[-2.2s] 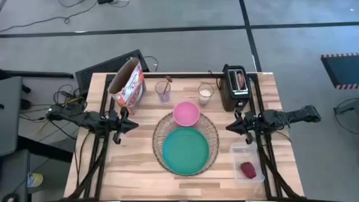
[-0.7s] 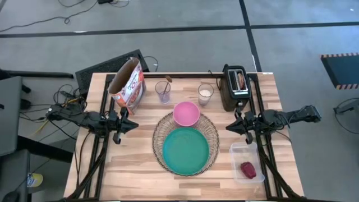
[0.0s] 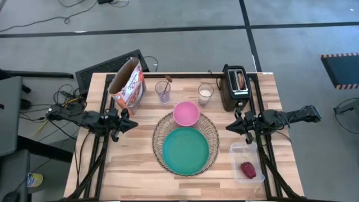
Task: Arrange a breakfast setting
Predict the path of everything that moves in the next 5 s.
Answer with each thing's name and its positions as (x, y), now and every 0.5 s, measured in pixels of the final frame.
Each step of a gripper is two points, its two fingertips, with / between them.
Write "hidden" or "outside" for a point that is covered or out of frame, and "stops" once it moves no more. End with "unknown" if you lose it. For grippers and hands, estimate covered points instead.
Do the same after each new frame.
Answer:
robot's left gripper: (138, 125)/(138, 125) (131, 116)/(131, 116) (130, 101)/(130, 101) (126, 79)/(126, 80) (123, 83)/(129, 88) (121, 85)/(128, 89) (122, 86)/(128, 90) (118, 96)/(124, 101) (117, 100)/(122, 105) (117, 100)/(121, 104) (119, 102)/(119, 102)
robot's right gripper: (226, 129)/(225, 127) (226, 129)/(225, 128) (226, 129)/(225, 127) (229, 125)/(228, 124) (245, 106)/(244, 105) (241, 104)/(240, 104) (240, 105)/(239, 104) (239, 104)/(238, 103) stops

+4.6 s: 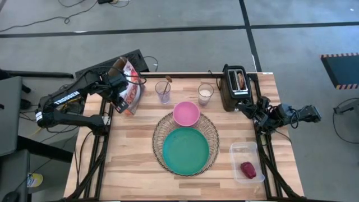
Pumpkin O's cereal box: (125, 88) (127, 88) (129, 102) (130, 116) (131, 122) (131, 126) (131, 128) (132, 128) (132, 128) (130, 130) (131, 132)
robot's left gripper: (118, 101)/(120, 103) (120, 103)/(120, 103) (125, 110)/(125, 110) (123, 121)/(123, 121) (121, 131)/(121, 131) (119, 135)/(119, 135) (119, 139)/(119, 139) stops
robot's right gripper: (237, 105)/(236, 104) (237, 105)/(236, 104) (237, 105)/(236, 105) (236, 104)/(236, 103) (234, 105)/(233, 105) (215, 113)/(215, 113) (191, 123)/(191, 122) (167, 129)/(169, 122) (153, 128)/(155, 117) (146, 129)/(146, 119) (146, 131)/(145, 121)

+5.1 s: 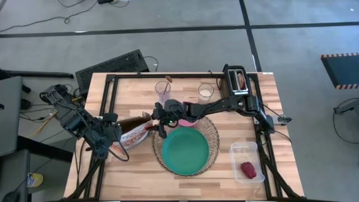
Pumpkin O's cereal box: (131, 132) (132, 130) (133, 128) (138, 125) (144, 122) (156, 113) (186, 100) (204, 93) (203, 94) (199, 94) (196, 91)
robot's left gripper: (119, 139)/(119, 139) (118, 139)/(118, 139) (117, 137)/(117, 137) (117, 124)/(117, 129) (122, 106)/(121, 113) (121, 100)/(121, 106) (125, 92)/(127, 98) (144, 91)/(153, 106) (165, 104)/(174, 122) (174, 104)/(184, 120) (178, 101)/(186, 117)
robot's right gripper: (146, 130)/(145, 122) (146, 126)/(146, 126) (146, 123)/(146, 123) (159, 117)/(159, 117) (165, 116)/(165, 115) (179, 106)/(179, 106) (213, 94)/(213, 94) (234, 88)/(234, 87) (231, 88)/(231, 88) (222, 90)/(222, 90) (218, 90)/(218, 89)

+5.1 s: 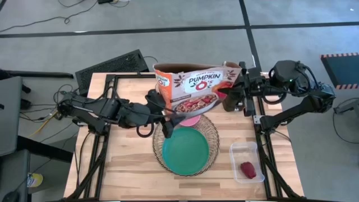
Pumpkin O's cereal box: (196, 91) (195, 90) (189, 85) (183, 80) (176, 76) (176, 74) (177, 70) (177, 68) (175, 68) (173, 67) (171, 66)
robot's left gripper: (177, 100)/(186, 116) (180, 104)/(184, 113) (178, 103)/(182, 112) (173, 94)/(177, 103) (175, 92)/(177, 103) (175, 90)/(177, 101) (176, 87)/(178, 98) stops
robot's right gripper: (218, 90)/(218, 89) (218, 90)/(218, 87) (235, 92)/(233, 79) (232, 104)/(231, 92) (215, 108)/(212, 95) (210, 104)/(206, 91) (203, 108)/(199, 94) (205, 110)/(202, 91) (203, 103)/(200, 84) (204, 102)/(200, 83) (206, 100)/(199, 82)

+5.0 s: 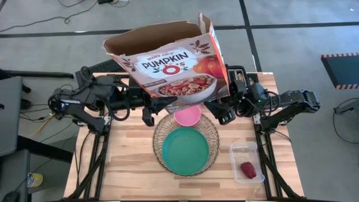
Pumpkin O's cereal box: (171, 66) (172, 66) (174, 65) (176, 62) (176, 63) (177, 63) (175, 65) (187, 61) (208, 61) (221, 68) (227, 80)
robot's left gripper: (178, 87)/(180, 97) (182, 89)/(183, 99) (182, 89)/(184, 99) (182, 87)/(185, 97) (184, 88)/(186, 98) (185, 89)/(188, 99) (181, 88)/(184, 100) (171, 89)/(173, 102) (166, 95)/(167, 109) (165, 92)/(167, 105) (167, 90)/(171, 102)
robot's right gripper: (206, 100)/(199, 82) (207, 99)/(201, 79) (204, 98)/(199, 78) (205, 95)/(199, 76) (203, 95)/(199, 75) (204, 95)/(200, 78) (203, 95)/(199, 80) (215, 92)/(211, 78) (239, 92)/(234, 78) (255, 96)/(250, 83) (261, 99)/(256, 88)

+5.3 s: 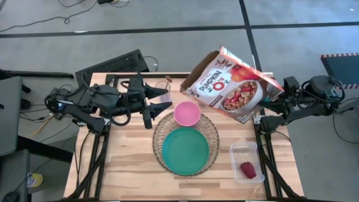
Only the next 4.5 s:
Pumpkin O's cereal box: (230, 88) (232, 93) (234, 97) (230, 104) (224, 109) (219, 111) (217, 109) (214, 109) stops
robot's left gripper: (168, 91)/(172, 102) (171, 94)/(176, 105) (171, 93)/(176, 103) (176, 95)/(181, 105) (175, 95)/(179, 106) (157, 88)/(162, 99) (145, 86)/(149, 97) (142, 87)/(146, 98) (143, 93)/(147, 104) (147, 101)/(151, 111)
robot's right gripper: (258, 103)/(253, 93) (261, 106)/(256, 97) (260, 109)/(256, 100) (254, 114)/(252, 105) (247, 116)/(247, 107) (240, 118)/(241, 109) (238, 116)/(240, 108) (237, 116)/(240, 107) (235, 115)/(238, 107) (233, 114)/(237, 106)

